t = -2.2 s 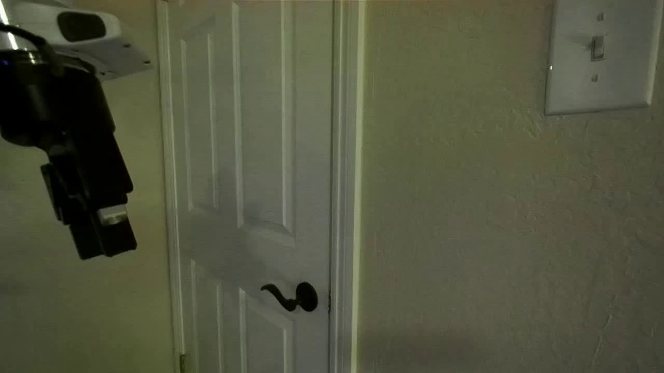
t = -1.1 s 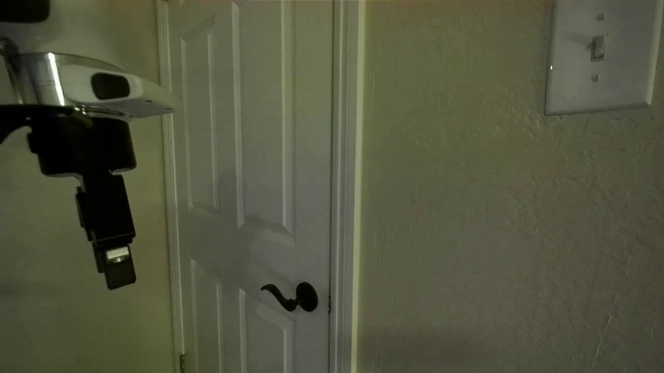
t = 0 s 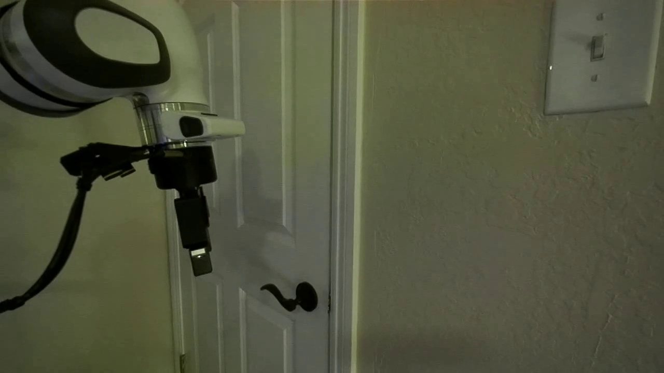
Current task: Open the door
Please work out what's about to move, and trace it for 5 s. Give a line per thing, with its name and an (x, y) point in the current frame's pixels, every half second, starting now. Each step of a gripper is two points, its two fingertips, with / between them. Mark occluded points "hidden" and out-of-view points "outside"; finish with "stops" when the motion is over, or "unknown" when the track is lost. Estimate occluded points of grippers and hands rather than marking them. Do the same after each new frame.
gripper: (206, 272)/(207, 252) (199, 302)/(205, 274) (239, 300)/(250, 269) (259, 291)/(269, 262) (268, 290)/(273, 275) (272, 286)/(272, 284) (256, 290)/(261, 278) (249, 291)/(258, 267) (259, 299)/(268, 273) (268, 302)/(275, 283) (269, 298)/(273, 287)

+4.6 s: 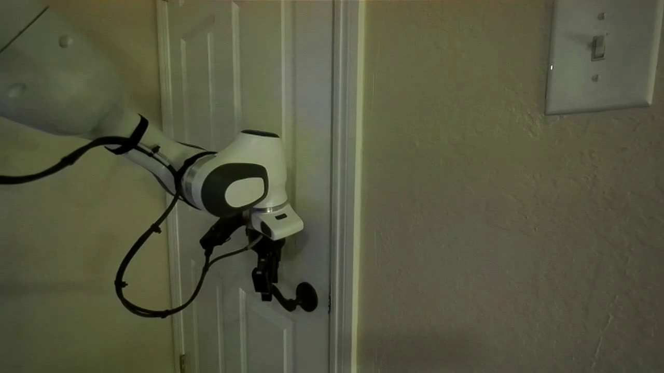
gripper: (268, 301)/(274, 283) (269, 299)/(273, 288) (269, 314)/(271, 308) (268, 318)/(269, 315) outside (244, 350)/(247, 338) (257, 304)/(264, 280) (264, 301)/(271, 279) (276, 301)/(281, 283) (272, 305)/(276, 292) (273, 312)/(277, 301)

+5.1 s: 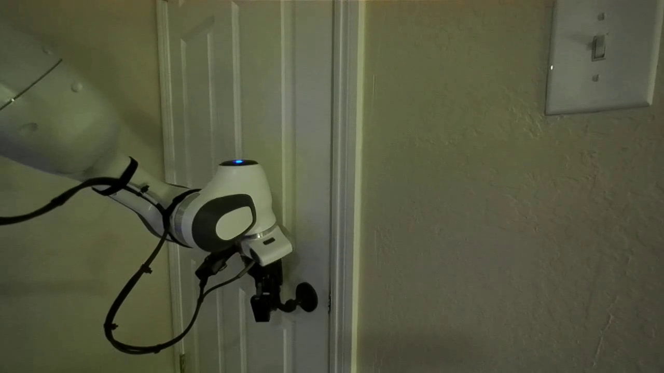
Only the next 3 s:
white panel door with dark lever handle: (252, 187) (250, 187) (244, 187) (228, 187) (213, 187) (200, 187) (190, 187)
gripper: (274, 317)/(277, 308) (273, 329)/(275, 323) (256, 335)/(258, 330) (223, 345)/(226, 340) (187, 346)/(195, 331) (93, 289)/(113, 260) (9, 258)/(37, 227)

